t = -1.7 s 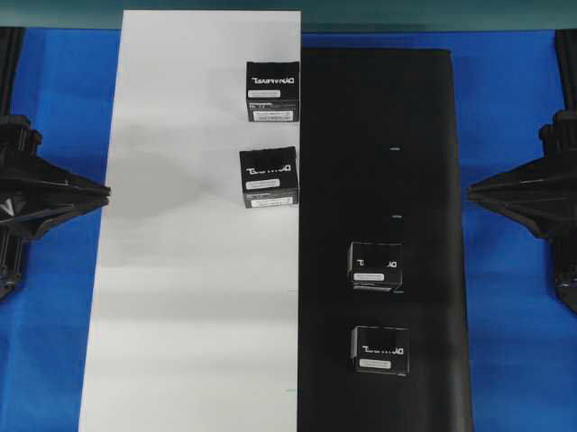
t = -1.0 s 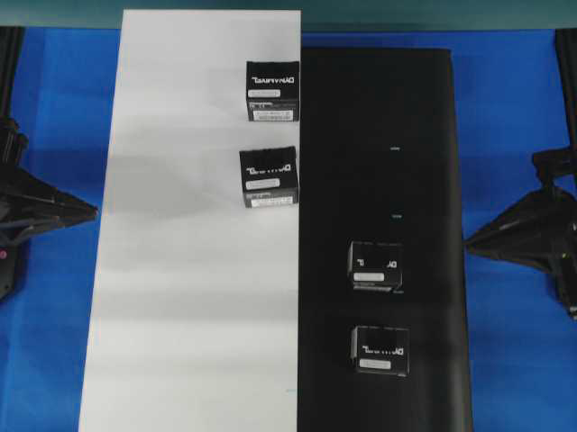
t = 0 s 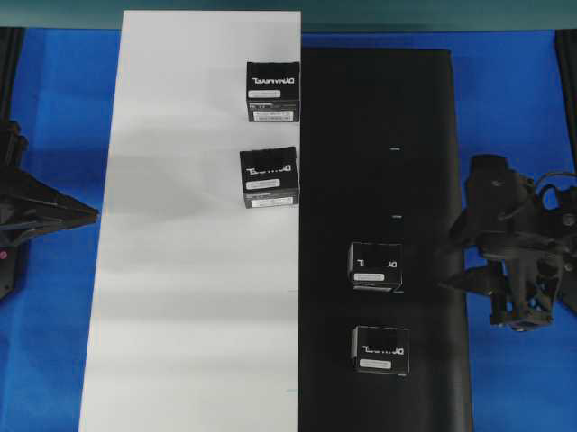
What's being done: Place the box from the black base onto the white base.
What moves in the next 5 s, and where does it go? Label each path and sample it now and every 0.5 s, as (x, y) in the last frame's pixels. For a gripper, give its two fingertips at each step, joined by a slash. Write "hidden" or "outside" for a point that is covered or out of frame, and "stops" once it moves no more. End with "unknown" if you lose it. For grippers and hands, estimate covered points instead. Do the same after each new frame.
small black Dynamixel box: (375, 266) (375, 266) (375, 266) (375, 266) (375, 266) (376, 264) (374, 260) (347, 264) (303, 274) (268, 275) (264, 270)
robot's right gripper: (444, 291)/(440, 254) (429, 303)/(426, 238) (409, 300)/(408, 237) (395, 302)/(395, 240) (374, 299)/(375, 238) (372, 296)/(374, 240) (376, 286)/(377, 249) (358, 297)/(357, 255) (307, 307)/(306, 261) (266, 313)/(268, 268) (264, 298)/(267, 255)

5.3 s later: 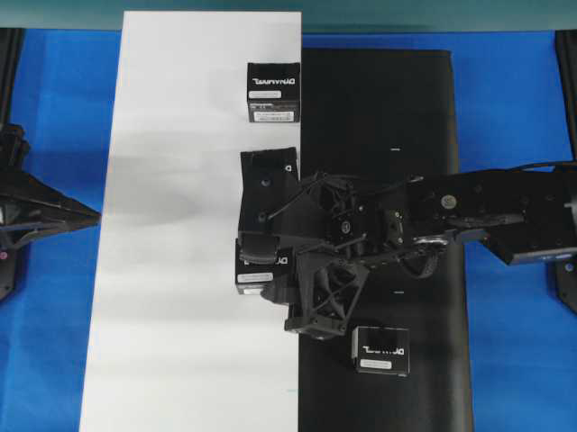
robot's right gripper: (265, 296)/(268, 253) (269, 292)/(273, 249) (269, 294)/(273, 243) (265, 299)/(270, 228) (278, 292)/(281, 216) (363, 304)/(356, 224) (440, 314)/(424, 235) (493, 305)/(474, 228) (512, 290)/(494, 215) stops

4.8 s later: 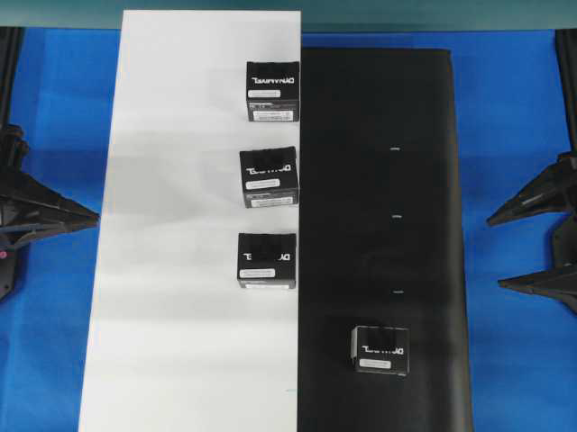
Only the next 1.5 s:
robot's right gripper: (509, 291)/(492, 216) (517, 286)/(498, 209) (522, 283)/(503, 207) (524, 287)/(504, 213)

